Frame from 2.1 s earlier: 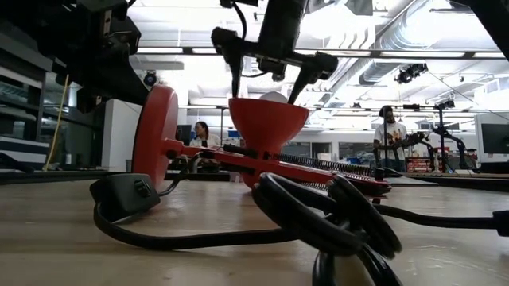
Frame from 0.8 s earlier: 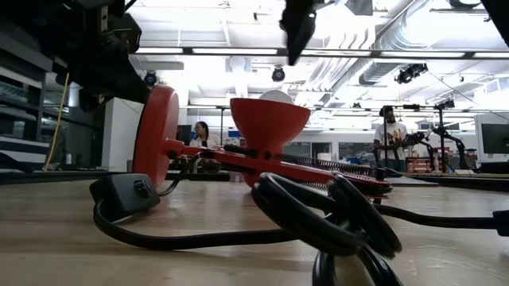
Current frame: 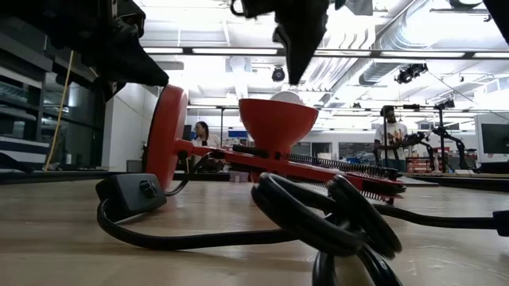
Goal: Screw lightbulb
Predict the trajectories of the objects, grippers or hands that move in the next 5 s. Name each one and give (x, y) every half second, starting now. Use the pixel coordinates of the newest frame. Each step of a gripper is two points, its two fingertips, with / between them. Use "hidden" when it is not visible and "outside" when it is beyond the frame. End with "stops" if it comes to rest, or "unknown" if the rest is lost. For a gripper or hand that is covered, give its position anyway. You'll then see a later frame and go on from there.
white light bulb: (285, 110) (286, 110) (287, 110) (283, 110) (273, 112) (265, 116) stops
red desk lamp with black cord: (257, 145) (257, 145) (257, 145) (258, 146) (256, 146) (248, 146) stops
robot's left gripper: (168, 83)/(168, 83) (166, 87)/(166, 87) (168, 87)/(168, 87) (168, 88)/(168, 88) (168, 88)/(168, 88) (165, 88)/(165, 88) (161, 94)/(161, 94) (160, 96)/(160, 96) stops
robot's right gripper: (295, 86)/(295, 86) (360, 63)/(360, 63) (307, 79)/(307, 79) (298, 97)/(298, 97) (281, 97)/(281, 97) (275, 101)/(275, 101) (263, 96)/(263, 96) (259, 91)/(259, 91) (252, 63)/(253, 63) (259, 54)/(261, 70) (268, 93)/(258, 91)

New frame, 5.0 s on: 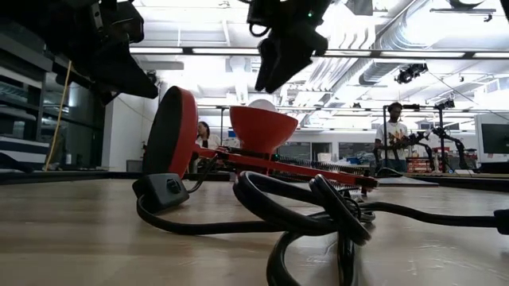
white light bulb: (261, 116) (261, 116) (256, 116) (251, 116) (268, 119) (272, 119) (268, 119) (259, 120) stops
red desk lamp with black cord: (245, 146) (245, 146) (245, 146) (245, 146) (245, 146) (245, 146) (243, 146) (238, 146) stops
robot's left gripper: (156, 95)/(156, 95) (156, 96)/(156, 96) (153, 100)/(153, 100) (154, 99)/(154, 99) (152, 102)/(152, 102) (153, 102)/(153, 102) (153, 103)/(153, 103) (152, 103)/(152, 103) (152, 103)/(152, 103) (152, 103)/(152, 103) (200, 52)/(200, 52)
robot's right gripper: (268, 93)/(258, 91) (276, 108)/(261, 103) (273, 119)/(256, 113) (269, 118)/(258, 113) (281, 97)/(276, 96) (284, 92)/(284, 92) (277, 107)/(277, 107) (263, 105)/(263, 105) (253, 101)/(253, 101) (253, 91)/(253, 91) (286, 97)/(286, 97)

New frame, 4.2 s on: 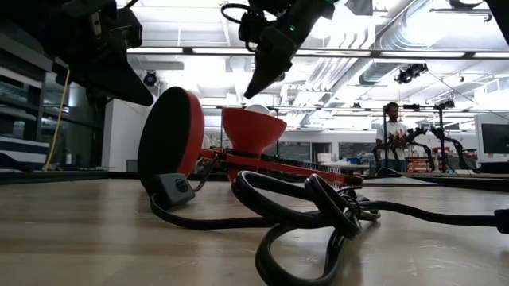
robot's left gripper: (152, 103)/(152, 103) (172, 66)/(172, 66) (225, 74)/(225, 74) (239, 85)/(239, 85) (248, 90)/(248, 90) (247, 105)/(247, 105) (246, 111)/(246, 111) (246, 114)/(246, 114) (243, 117)/(243, 117) (238, 118)/(238, 118) (224, 110)/(224, 110)
robot's right gripper: (247, 97)/(247, 97) (278, 98)/(278, 98) (284, 97)/(284, 97) (294, 105)/(294, 105) (273, 105)/(273, 105) (262, 110)/(262, 110) (262, 114)/(262, 114) (258, 117)/(258, 117) (262, 121)/(262, 121) (259, 116)/(259, 116) (265, 104)/(265, 104)

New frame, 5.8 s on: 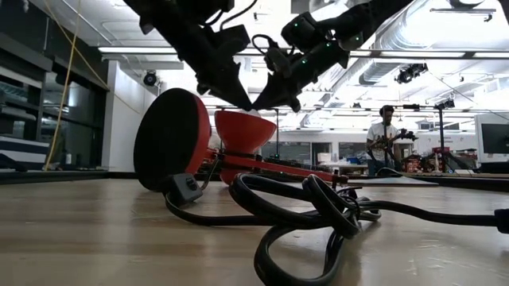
white light bulb: (247, 122) (247, 122) (239, 122) (230, 122) (228, 122) (228, 122) (224, 124) stops
red desk lamp with black cord: (225, 147) (225, 147) (216, 146) (206, 146) (204, 145) (204, 145) (200, 146) stops
robot's left gripper: (250, 109)/(250, 109) (241, 116)/(241, 116) (234, 119)/(234, 119) (225, 103)/(225, 103) (229, 99)/(229, 99) (237, 93)/(237, 93) (219, 112)/(219, 112) (225, 92)/(225, 92) (213, 112)/(213, 112) (211, 114)/(211, 114) (218, 120)/(218, 120)
robot's right gripper: (252, 109)/(252, 109) (248, 114)/(248, 114) (253, 120)/(253, 120) (250, 101)/(250, 101) (262, 98)/(262, 98) (251, 90)/(251, 90) (239, 103)/(239, 103) (236, 99)/(236, 99) (225, 106)/(225, 106) (225, 111)/(225, 111) (225, 117)/(225, 117)

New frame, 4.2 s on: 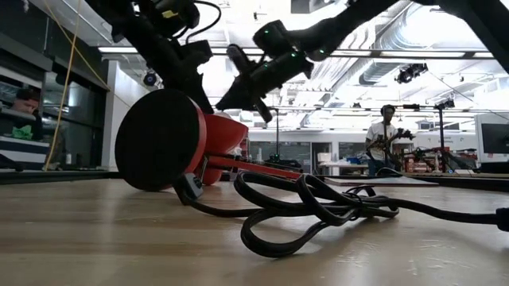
robot's left gripper: (212, 114)/(212, 114) (213, 114)/(213, 114) (218, 120)/(218, 120) (216, 114)/(216, 114) (216, 119)/(216, 119) (206, 121)/(206, 121) (198, 87)/(198, 87) (166, 80)/(166, 80) (181, 62)/(181, 62) (174, 64)/(174, 64) (170, 64)/(170, 64)
robot's right gripper: (217, 107)/(217, 107) (231, 120)/(231, 120) (227, 120)/(227, 120) (231, 124)/(231, 124) (230, 125)/(230, 125) (230, 126)/(230, 126) (228, 96)/(228, 96) (234, 87)/(234, 87) (267, 160)/(267, 160) (278, 191)/(278, 191) (291, 181)/(291, 181)

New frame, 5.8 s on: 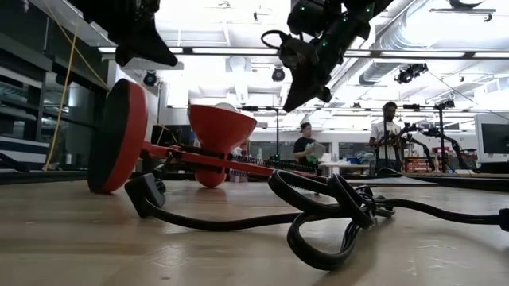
robot's left gripper: (176, 65)/(176, 65) (184, 60)/(186, 57) (202, 35)/(207, 12) (202, 36)/(207, 11) (199, 42)/(203, 21) (174, 38)/(174, 38) (160, 55)/(160, 55) (191, 68)/(191, 68) (213, 93)/(213, 93) (223, 110)/(223, 110) (224, 110)/(224, 110)
robot's right gripper: (286, 111)/(286, 111) (276, 103)/(276, 103) (251, 70)/(253, 73) (250, 43)/(258, 59) (249, 46)/(257, 62) (236, 39)/(245, 56) (232, 75)/(233, 76) (246, 86)/(246, 86) (236, 89)/(236, 90) (229, 106)/(229, 106) (229, 111)/(229, 111)

